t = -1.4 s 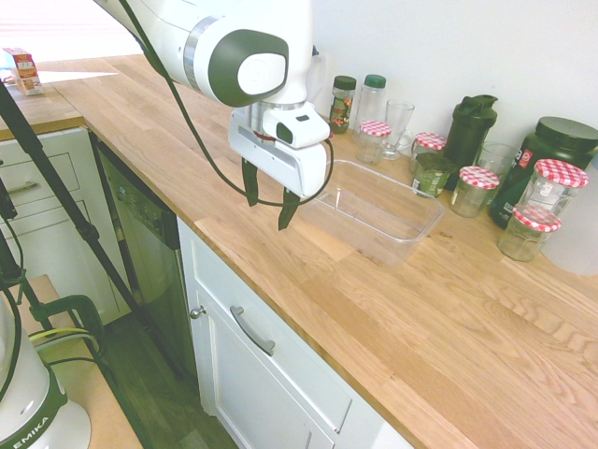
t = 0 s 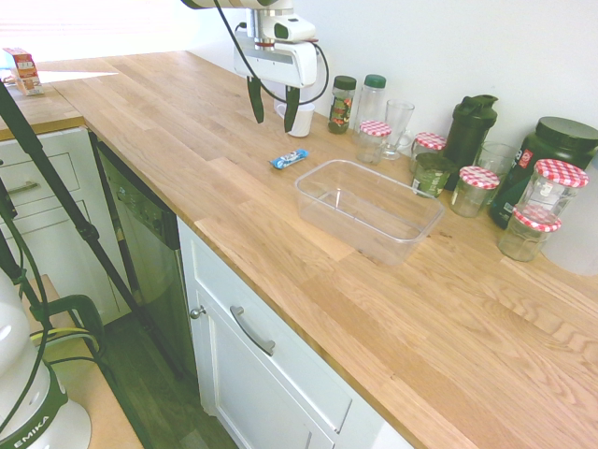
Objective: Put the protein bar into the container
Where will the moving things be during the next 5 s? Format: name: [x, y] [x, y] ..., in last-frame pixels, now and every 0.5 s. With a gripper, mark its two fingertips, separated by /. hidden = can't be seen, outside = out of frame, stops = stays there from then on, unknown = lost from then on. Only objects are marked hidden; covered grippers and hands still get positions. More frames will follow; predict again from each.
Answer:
blue protein bar: [289, 159] [289, 159] [289, 159] [289, 159] [289, 159] [289, 157] [299, 133] [309, 109] [319, 152] [320, 179] [320, 188]
gripper: [289, 128]/[263, 120] [291, 139]/[267, 130] [294, 151]/[269, 143] [297, 159]/[272, 150] [298, 164]/[274, 155] [295, 163]/[280, 157] [290, 156]/[286, 154] [303, 103]/[299, 102] [320, 160]/[316, 158] [318, 187]/[314, 184] [318, 189]/[314, 187]

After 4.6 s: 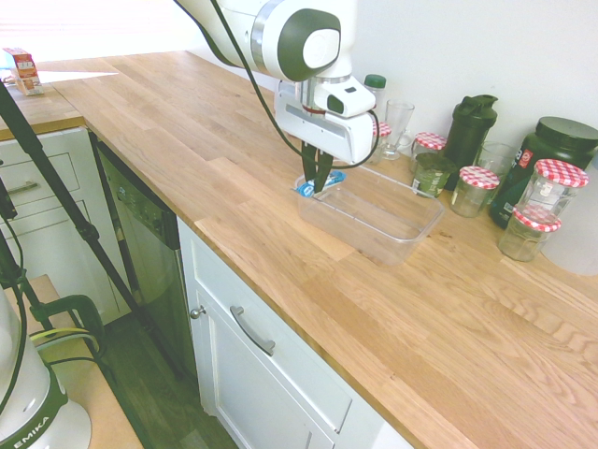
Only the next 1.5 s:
blue protein bar: [320, 183] [320, 190] [321, 196] [321, 200]
gripper: [318, 188]/[314, 186] [319, 192]/[315, 189] [319, 202]/[315, 200] [325, 203]/[321, 200]

